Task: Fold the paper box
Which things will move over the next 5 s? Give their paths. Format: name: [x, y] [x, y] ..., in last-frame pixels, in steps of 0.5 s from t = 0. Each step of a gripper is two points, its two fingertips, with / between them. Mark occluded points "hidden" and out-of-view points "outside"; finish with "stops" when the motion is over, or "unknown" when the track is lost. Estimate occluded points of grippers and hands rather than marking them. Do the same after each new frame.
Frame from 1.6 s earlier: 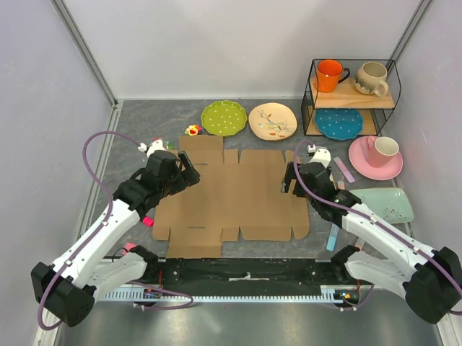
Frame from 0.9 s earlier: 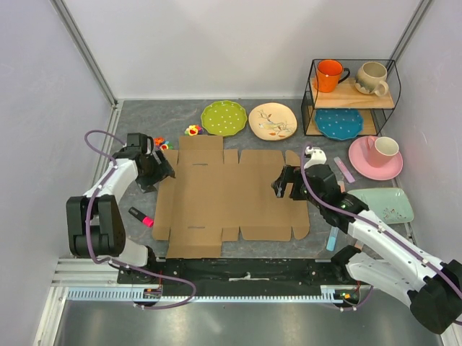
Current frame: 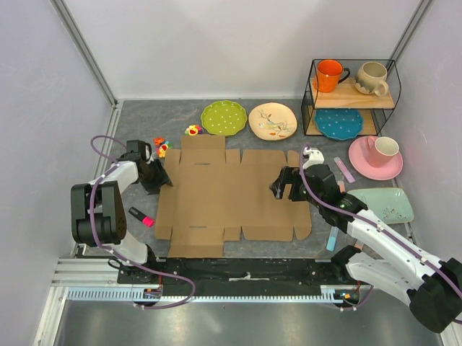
brown cardboard box blank: [229, 196] [246, 185] [262, 173] [270, 169] [263, 177] [259, 183] [259, 183] [259, 183] [259, 184] [253, 171] [262, 182]
robot's left gripper: [161, 191]/[172, 185] [179, 184]/[179, 184] [212, 160]/[212, 160] [223, 132]/[223, 132] [216, 141]/[216, 141] [189, 140]/[201, 135] [199, 220]/[215, 202] [205, 233]/[221, 216] [218, 218]/[218, 218] [200, 179]/[200, 179] [212, 177]/[212, 177]
robot's right gripper: [271, 186]/[293, 186] [272, 186]/[293, 186] [282, 163]/[305, 163] [298, 153]/[323, 153] [293, 165]/[318, 164] [291, 168]/[315, 167] [285, 175]/[308, 173] [285, 179]/[307, 178] [287, 182]/[310, 180] [294, 169]/[318, 166] [293, 176]/[317, 172]

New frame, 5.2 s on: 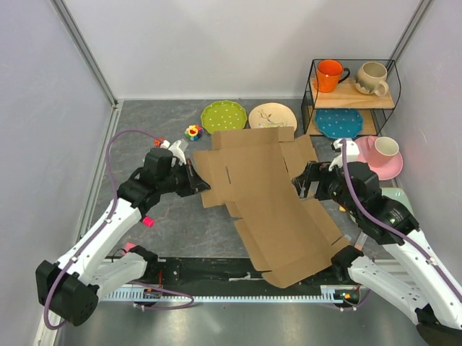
brown cardboard box blank: [271, 202] [258, 200] [251, 207] [251, 212] [254, 197] [254, 198] [254, 206] [252, 212] [249, 215] [245, 218] [234, 215]
robot's left gripper: [209, 186]/[209, 186] [203, 168]/[203, 168] [202, 164]/[202, 164] [203, 178]/[203, 178] [203, 166]/[203, 166] [209, 166]/[209, 166] [209, 172]/[209, 172] [206, 173]/[206, 173] [206, 172]/[206, 172] [205, 171]/[205, 171] [197, 163]/[203, 166]
robot's right gripper: [294, 179]/[319, 177] [294, 179]/[320, 181] [283, 185]/[305, 185] [283, 178]/[307, 178] [265, 144]/[290, 139] [254, 136]/[277, 124] [247, 139]/[266, 123] [252, 141]/[268, 129] [250, 146]/[259, 138] [253, 152]/[254, 151] [261, 156]/[261, 156]

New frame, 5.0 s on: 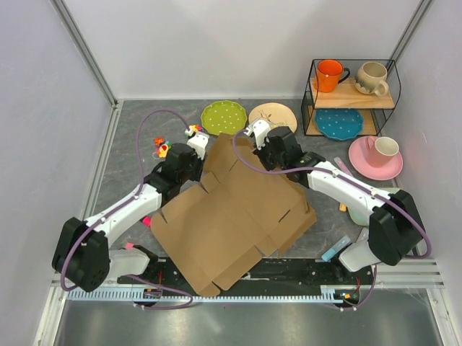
brown cardboard box blank: [233, 214] [237, 223] [238, 224] [237, 225] [238, 227] [240, 231] [239, 232] [239, 233] [239, 234] [238, 236] [238, 239]
robot's left gripper: [196, 163]/[202, 165] [195, 181]/[204, 181] [198, 197]/[209, 196] [202, 191]/[210, 190] [219, 200]/[225, 201] [210, 197]/[221, 200] [202, 188]/[204, 188] [212, 198]/[212, 198] [224, 208]/[224, 208] [217, 176]/[227, 178] [211, 153]/[225, 158]
robot's right gripper: [261, 156]/[261, 156] [260, 161]/[260, 161] [259, 162]/[259, 162] [257, 163]/[257, 163] [257, 163]/[257, 163] [256, 164]/[256, 164] [254, 166]/[254, 166] [254, 166]/[254, 166] [254, 167]/[254, 167] [254, 170]/[254, 170] [253, 172]/[253, 172]

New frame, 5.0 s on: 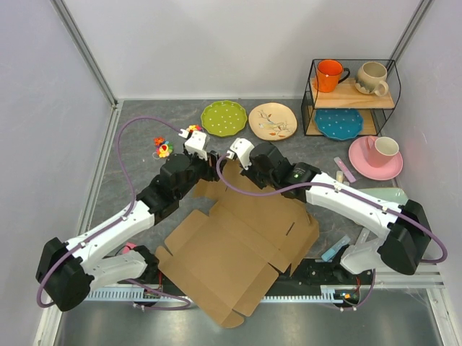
brown cardboard box blank: [238, 239] [238, 239] [238, 239] [239, 239] [245, 234] [250, 231] [252, 226] [251, 217] [253, 222] stops
robot's left gripper: [210, 153]/[225, 158] [220, 152]/[226, 154] [230, 167]/[230, 167] [198, 153]/[213, 155] [185, 178]/[200, 179] [192, 175]/[207, 175] [203, 168]/[217, 170] [205, 166]/[219, 168] [208, 163]/[221, 166] [220, 163]/[227, 165] [228, 163]/[228, 163]
robot's right gripper: [253, 172]/[253, 172] [252, 172]/[252, 172] [252, 173]/[252, 173] [252, 174]/[252, 174] [253, 173]/[253, 173] [264, 169]/[264, 169] [267, 167]/[267, 167] [264, 165]/[264, 165] [263, 170]/[263, 170] stops

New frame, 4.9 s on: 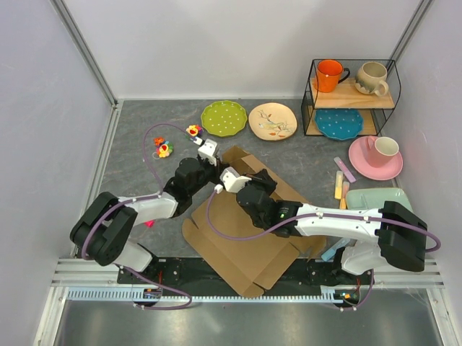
brown cardboard box blank: [252, 223] [249, 225] [249, 227] [252, 231] [253, 233] stops
robot's left gripper: [228, 163]/[228, 163] [228, 164]/[228, 164] [227, 172]/[227, 172] [231, 180]/[231, 180] [226, 187]/[231, 188] [205, 177]/[213, 178] [227, 166]/[232, 165] [230, 185]/[236, 186] [233, 183]/[241, 187] [233, 184]/[245, 190] [237, 178]/[249, 186]
robot's right gripper: [263, 169]/[263, 169] [266, 168]/[266, 168] [266, 169]/[266, 169] [268, 174]/[268, 174] [268, 177]/[268, 177] [268, 178]/[268, 178] [267, 179]/[267, 179] [267, 179]/[267, 179] [265, 180]/[265, 180] stops

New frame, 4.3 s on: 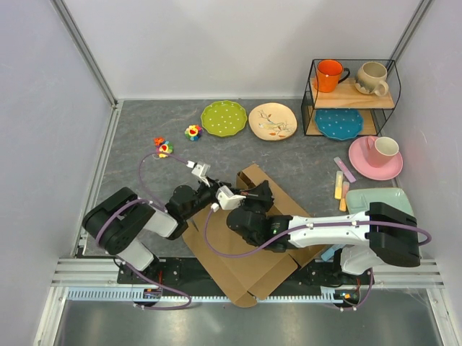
robot's left gripper: [232, 183]/[243, 189] [235, 180]/[248, 187] [239, 172]/[250, 183] [250, 166]/[257, 178] [232, 155]/[243, 169] [228, 160]/[240, 172] [223, 160]/[234, 170] [216, 167]/[227, 174] [229, 172]/[239, 181] [237, 174]/[245, 183] [238, 173]/[245, 183]

